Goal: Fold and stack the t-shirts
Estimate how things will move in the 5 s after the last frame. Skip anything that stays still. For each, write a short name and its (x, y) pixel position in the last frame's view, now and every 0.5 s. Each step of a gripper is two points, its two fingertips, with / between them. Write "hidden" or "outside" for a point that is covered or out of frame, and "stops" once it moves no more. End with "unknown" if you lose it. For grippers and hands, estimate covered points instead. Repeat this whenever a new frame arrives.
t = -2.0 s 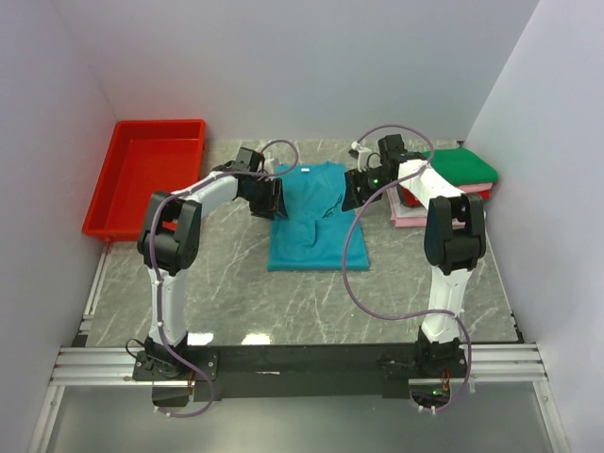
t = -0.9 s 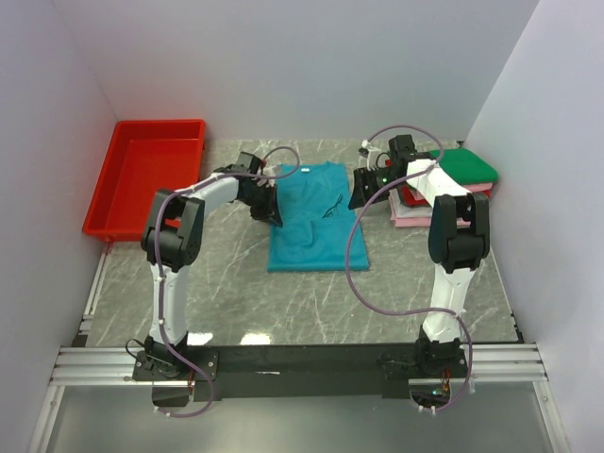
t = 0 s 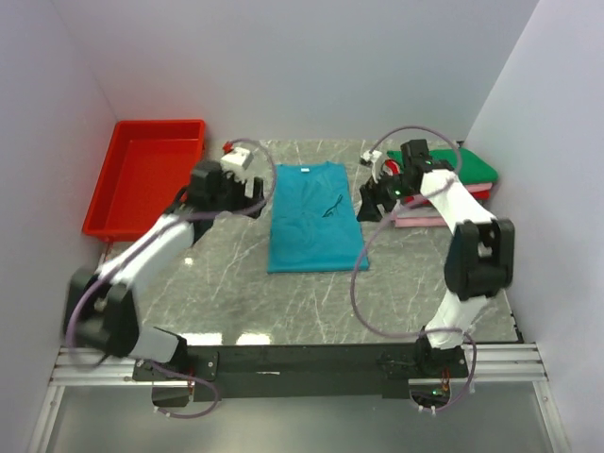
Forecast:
teal t-shirt: (315, 219) (315, 219) (315, 219) (314, 225) (313, 235) (315, 230) (309, 211) (309, 201) (309, 201) (309, 201) (322, 195)
robot's left gripper: (238, 192)/(265, 202) (283, 260)/(284, 280) (283, 256)/(283, 273) (281, 264)/(281, 267) (283, 285)/(283, 285) (281, 257)/(281, 257) (272, 197)/(272, 197) (275, 183)/(275, 184) (223, 130)/(251, 131) (226, 209)/(249, 204) (216, 218)/(241, 218)
robot's right gripper: (357, 219)/(367, 204) (364, 278)/(359, 255) (360, 272)/(355, 251) (354, 271)/(351, 260) (358, 273)/(358, 273) (354, 253)/(354, 253) (337, 178)/(337, 178) (339, 177)/(341, 175) (344, 167)/(361, 161) (331, 203)/(351, 206) (332, 206)/(332, 206)

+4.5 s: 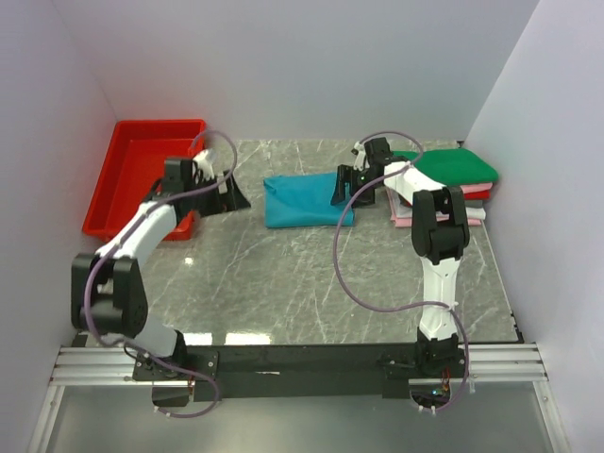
teal t-shirt: (309, 201) (323, 194) (337, 188) (364, 174) (384, 160) (388, 154) (398, 148) (407, 152) (415, 155) (426, 153) (433, 157)
robot's left gripper: (226, 210)/(249, 204) (216, 218)/(241, 218) stops
robot's right gripper: (331, 203)/(351, 206) (332, 206)/(332, 206) (361, 175)/(361, 175) (384, 152)/(384, 152) (400, 130)/(400, 130) (409, 126)/(409, 126) (425, 119)/(425, 119) (438, 120)/(438, 120) (448, 125)/(448, 125) (462, 123)/(462, 123) (469, 130)/(469, 130)

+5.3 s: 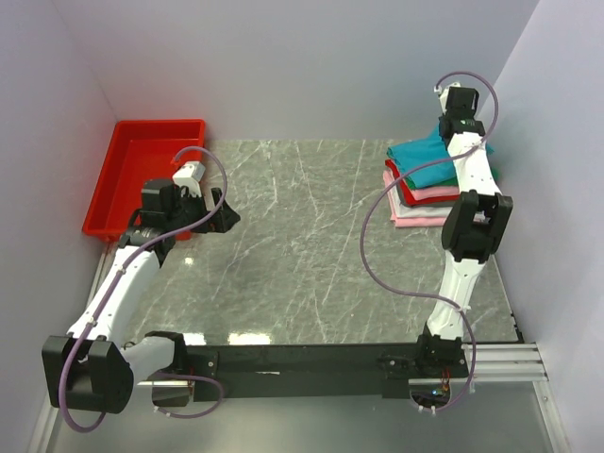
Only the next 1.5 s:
robot's left gripper: (212, 216)/(238, 217) (212, 216)/(238, 217) (195, 209)/(223, 207) (171, 208)/(201, 200)
robot's right gripper: (469, 137)/(476, 134) (453, 151)/(481, 142) (418, 161)/(452, 153) (446, 178)/(482, 187)

